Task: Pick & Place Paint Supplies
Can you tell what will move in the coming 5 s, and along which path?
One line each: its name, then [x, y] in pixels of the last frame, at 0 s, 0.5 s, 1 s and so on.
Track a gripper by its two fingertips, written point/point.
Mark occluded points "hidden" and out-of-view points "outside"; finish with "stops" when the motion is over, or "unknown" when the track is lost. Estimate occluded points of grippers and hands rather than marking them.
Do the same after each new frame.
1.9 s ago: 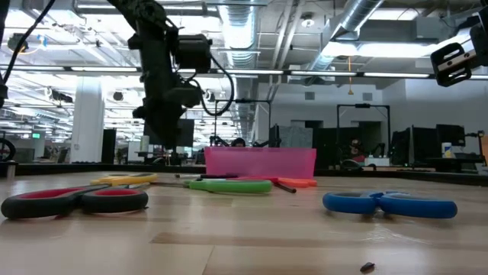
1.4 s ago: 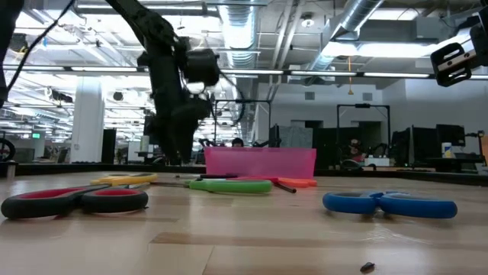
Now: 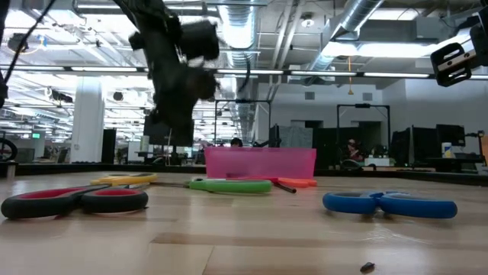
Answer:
dark blue paintbrush: [207, 140] hidden hidden hidden hidden hidden hidden hidden [193, 8] hidden hidden
robot's left gripper: [189, 146]/[189, 146] [228, 24]/[228, 24] outside outside outside outside outside [193, 1]/[193, 1] [178, 26]/[178, 26] outside outside

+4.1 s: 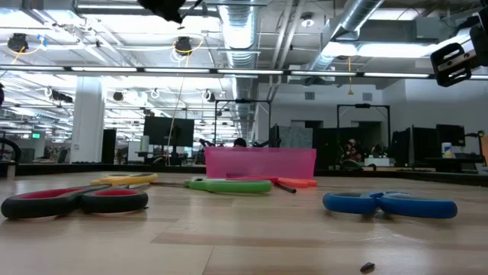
dark blue paintbrush: [193, 8] hidden hidden hidden hidden [251, 70] [250, 102] [246, 130] [239, 136] [234, 141] [232, 156]
robot's left gripper: [181, 21]/[181, 21] outside outside outside outside [235, 54]/[235, 54] [238, 123]/[238, 123] [232, 135]/[232, 135] [230, 142]/[230, 142] [234, 140]/[234, 140] [230, 161]/[230, 161]

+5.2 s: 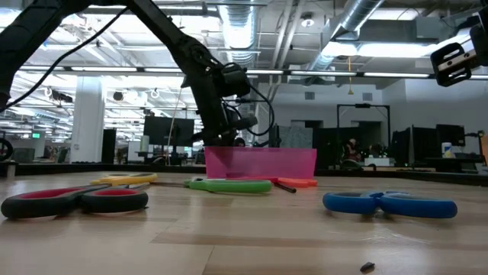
dark blue paintbrush: [233, 165] [234, 169] [236, 173] stops
gray paintbrush: [211, 180] [211, 180] [211, 180] [211, 180] [211, 180] [211, 180] [207, 179] [217, 117] [224, 68] hidden hidden
robot's left gripper: [231, 168]/[231, 168] [232, 162]/[238, 160] [242, 89]/[253, 79] [210, 108]/[220, 100] [201, 171]/[211, 166] [190, 186]/[197, 184] [191, 186]/[191, 186] [201, 154]/[201, 154] [223, 46]/[223, 46] outside outside

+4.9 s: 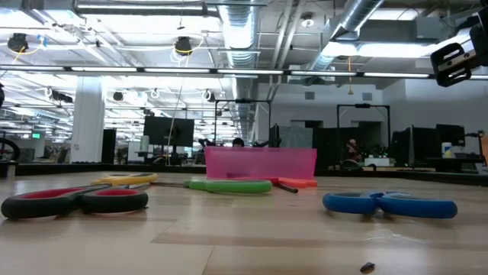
gray paintbrush: hidden hidden hidden hidden [215, 24] [231, 59] [252, 102] [263, 136] [260, 153] [256, 164] [255, 170]
robot's left gripper: outside outside outside outside [198, 25]/[198, 25] [216, 73]/[216, 73] [245, 108]/[245, 108] [248, 149]/[248, 149] [247, 157]/[247, 157] [245, 160]/[245, 160] [246, 164]/[246, 164]

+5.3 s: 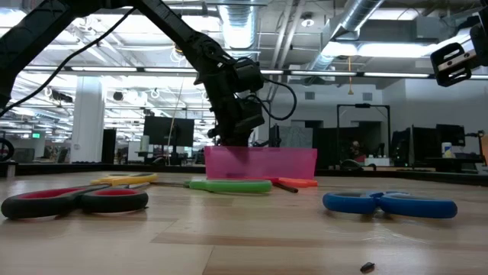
robot's left gripper: [246, 163]/[248, 163] [254, 107]/[264, 102] [266, 99]/[279, 90] [270, 153]/[287, 146] [265, 172]/[282, 166] [264, 184]/[282, 179] [262, 191]/[273, 188] [267, 186]/[272, 184] [258, 174]/[274, 169] [257, 174]/[276, 169] [256, 184]/[275, 178]

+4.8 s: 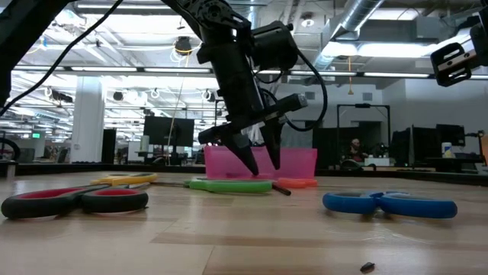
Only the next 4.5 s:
black paintbrush: [277, 187] [277, 187] [277, 187] [279, 187] [288, 187] [297, 187] [304, 186] stops
robot's left gripper: [258, 174]/[278, 169] [251, 190]/[270, 185] [253, 191]/[253, 191] [276, 149]/[276, 149] [272, 187]/[272, 187] [253, 182]/[253, 182] [280, 155]/[284, 154] [255, 175]/[259, 174] [224, 180]/[231, 179] [276, 140]/[286, 134]

